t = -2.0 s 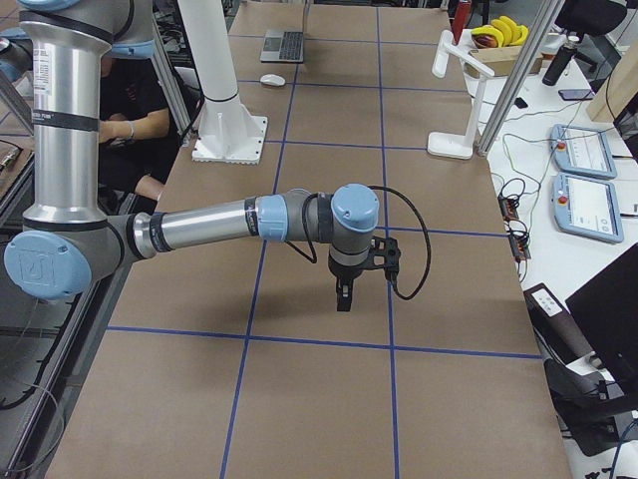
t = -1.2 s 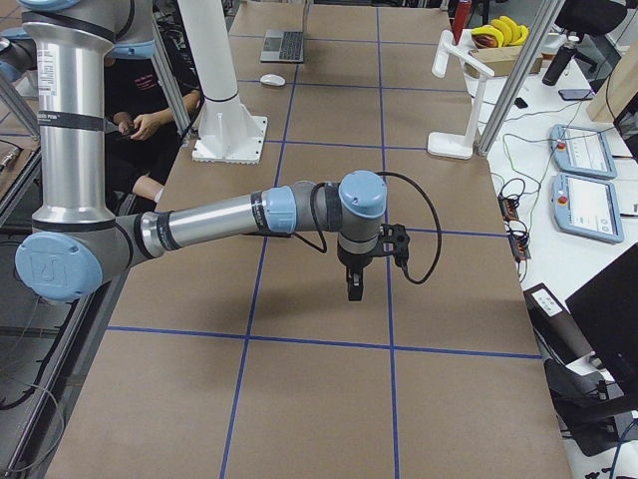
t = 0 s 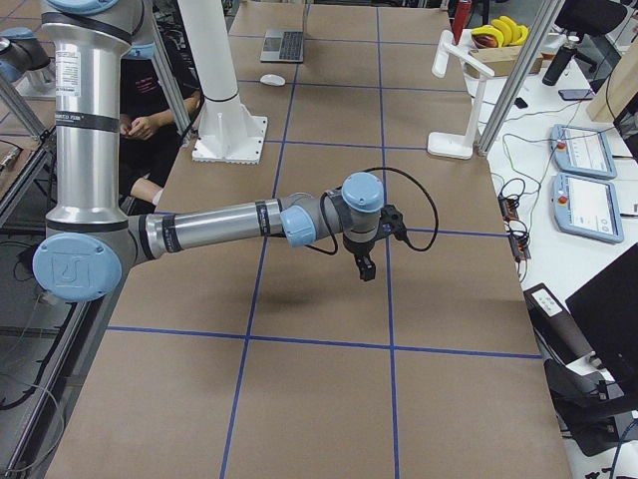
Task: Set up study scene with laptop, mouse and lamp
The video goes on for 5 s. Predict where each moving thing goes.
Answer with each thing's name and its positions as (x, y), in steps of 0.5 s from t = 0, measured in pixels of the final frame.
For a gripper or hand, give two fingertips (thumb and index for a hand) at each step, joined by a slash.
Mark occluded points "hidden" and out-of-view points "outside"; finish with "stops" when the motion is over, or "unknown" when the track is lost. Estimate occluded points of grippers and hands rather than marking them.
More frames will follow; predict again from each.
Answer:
robot's left gripper: outside (322, 3)/(308, 3) (318, 7)/(303, 6) (315, 9)/(299, 6) (317, 8)/(300, 5) (314, 8)/(297, 5) (313, 9)/(298, 6) (311, 10)/(299, 7) (307, 10)/(301, 9) stops

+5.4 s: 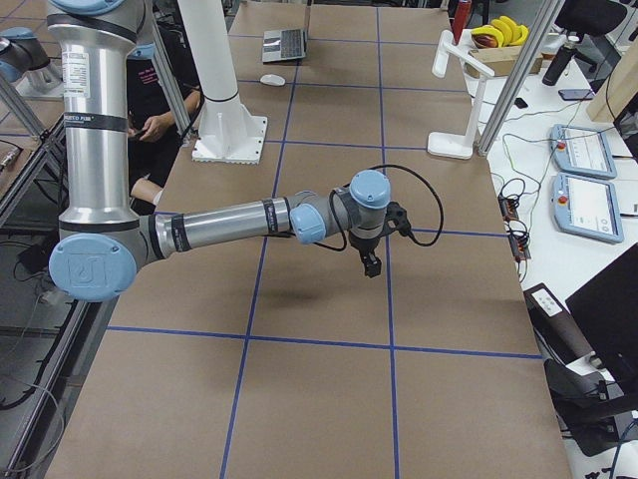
grey laptop: (288, 41) (301, 42) (316, 47) (336, 58) (350, 68) (357, 78) (364, 88) (368, 97) (369, 105) (380, 107) (377, 109)
hand on the left: (137, 131)/(132, 137) outside outside outside (121, 118)/(118, 126) (120, 115)/(117, 123) stops
hand on the right: (144, 128)/(140, 139) (144, 131)/(139, 141) (141, 130)/(137, 139) (136, 122)/(132, 131) (132, 116)/(128, 126) (132, 113)/(126, 124) stops
robot's left gripper: (308, 5)/(307, 5) (315, 1)/(314, 1) (333, 1)/(332, 1) (355, 4)/(354, 4) (369, 21)/(368, 21) (377, 32)/(376, 32) (388, 44)/(386, 44) (389, 55)/(388, 55) (393, 63)/(391, 63) (394, 66)/(392, 67) (395, 73)/(390, 74)
robot's right gripper: (355, 246)/(369, 273) (355, 235)/(370, 262) (338, 228)/(350, 255) (322, 230)/(332, 257) (317, 232)/(325, 259) (312, 228)/(320, 257) (311, 223)/(318, 251) stops

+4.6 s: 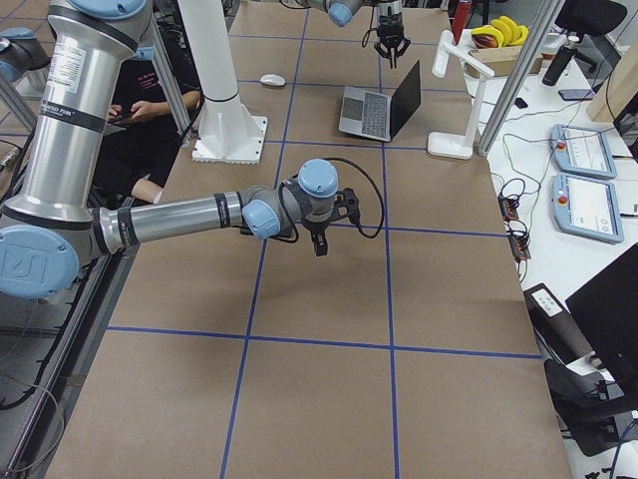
robot's left gripper: (394, 67)/(392, 68) (397, 72)/(388, 74) (391, 64)/(376, 66) (367, 46)/(350, 53) (338, 53)/(330, 62) (325, 57)/(317, 66) (322, 55)/(314, 64) stops
robot's right gripper: (312, 222)/(319, 250) (312, 222)/(319, 251) (308, 216)/(312, 243) (300, 209)/(303, 237) (287, 206)/(288, 232) (282, 218)/(280, 243) (278, 218)/(276, 240) (275, 216)/(272, 238) (276, 215)/(274, 237) (273, 218)/(271, 238) (271, 221)/(268, 238)

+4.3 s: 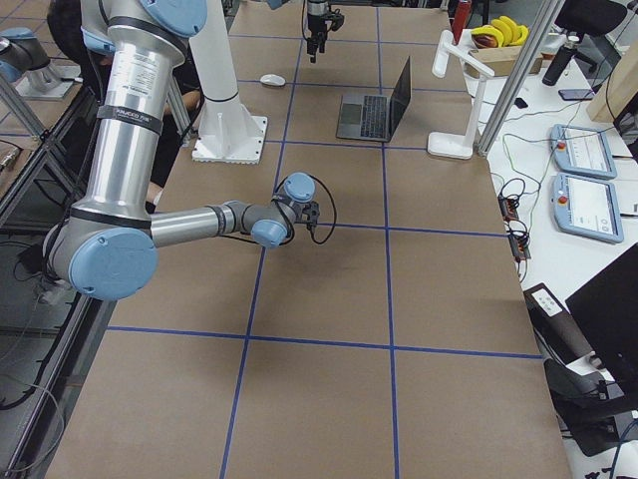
black mouse pad: (269, 221) (269, 221) (269, 221) (269, 221) (269, 221) (269, 221) (273, 218) (278, 216) (291, 211) (314, 199) (335, 178)
robot's left gripper: (321, 54)/(313, 63) (321, 54)/(313, 63) (321, 54)/(313, 63) (321, 53)/(313, 63) (321, 53)/(313, 63) (321, 53)/(313, 63) (321, 53)/(313, 62) (321, 53)/(313, 62) (318, 45)/(310, 55) (313, 41)/(306, 50) (310, 40)/(306, 50)
robot's right gripper: (275, 217)/(272, 238) (271, 220)/(269, 238) (270, 221)/(268, 239) (269, 224)/(267, 237) (268, 225)/(267, 237) (268, 228)/(267, 234) (268, 228)/(267, 230) (274, 224)/(274, 225) (290, 208)/(290, 209) (312, 195)/(312, 196) (338, 171)/(338, 172)

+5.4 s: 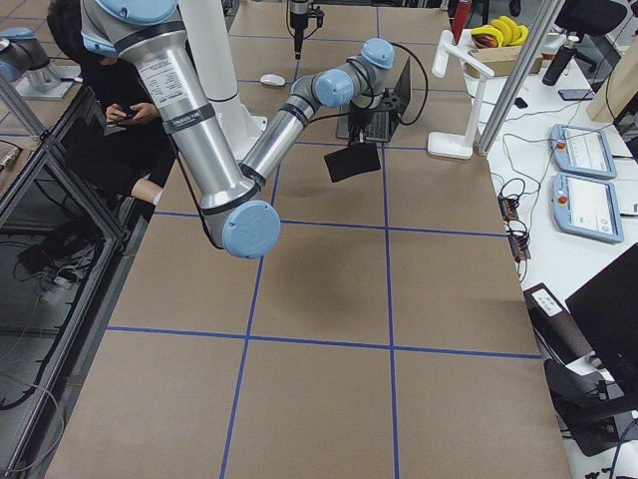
black mouse pad: (352, 162) (365, 149) (376, 138) (373, 138) (370, 138) (368, 145) (366, 159) (363, 173) (362, 181) stops
robot's left gripper: (300, 49)/(298, 58) (287, 57)/(285, 68) (289, 65)/(285, 74) (289, 65)/(285, 74) (281, 64)/(276, 73) (275, 66)/(269, 76) (275, 70)/(268, 79) (274, 74)/(268, 83) (274, 76)/(268, 83) stops
robot's right gripper: (350, 149)/(351, 150) (362, 133)/(363, 134) (375, 124)/(376, 125) (374, 119)/(375, 120) (371, 122)/(372, 124) (368, 125)/(369, 126) (365, 119)/(370, 129) (364, 114)/(374, 131) stops

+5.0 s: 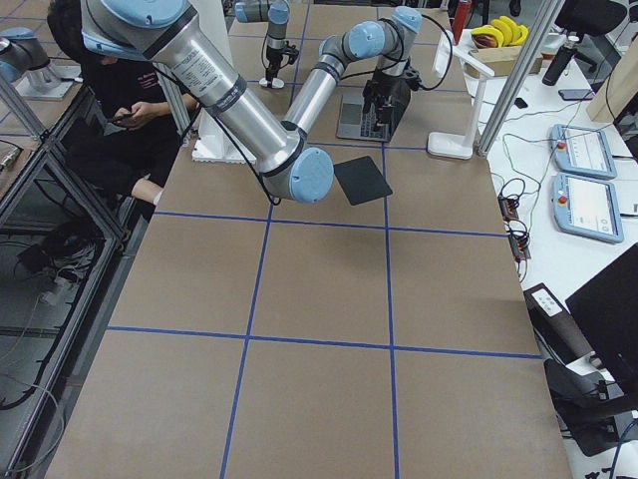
white computer mouse: (271, 83) (272, 82) (274, 82) (282, 83) (286, 83) hidden hidden hidden (357, 150) (357, 155) (358, 160)
robot's left gripper: (274, 81)/(269, 87) (274, 81)/(270, 87) (275, 80)/(272, 86) (282, 78)/(279, 83) (295, 88)/(292, 94) (313, 91)/(311, 98) (334, 110)/(332, 118) (350, 128)/(350, 137) (358, 143)/(358, 152) (360, 148)/(360, 157) (359, 151)/(360, 160)
robot's right gripper: (364, 115)/(375, 132) (363, 115)/(374, 132) (362, 118)/(373, 134) (359, 120)/(370, 136) (363, 133)/(377, 148) (373, 144)/(389, 159) (385, 158)/(402, 174) (394, 176)/(411, 194) (397, 184)/(415, 203) stops

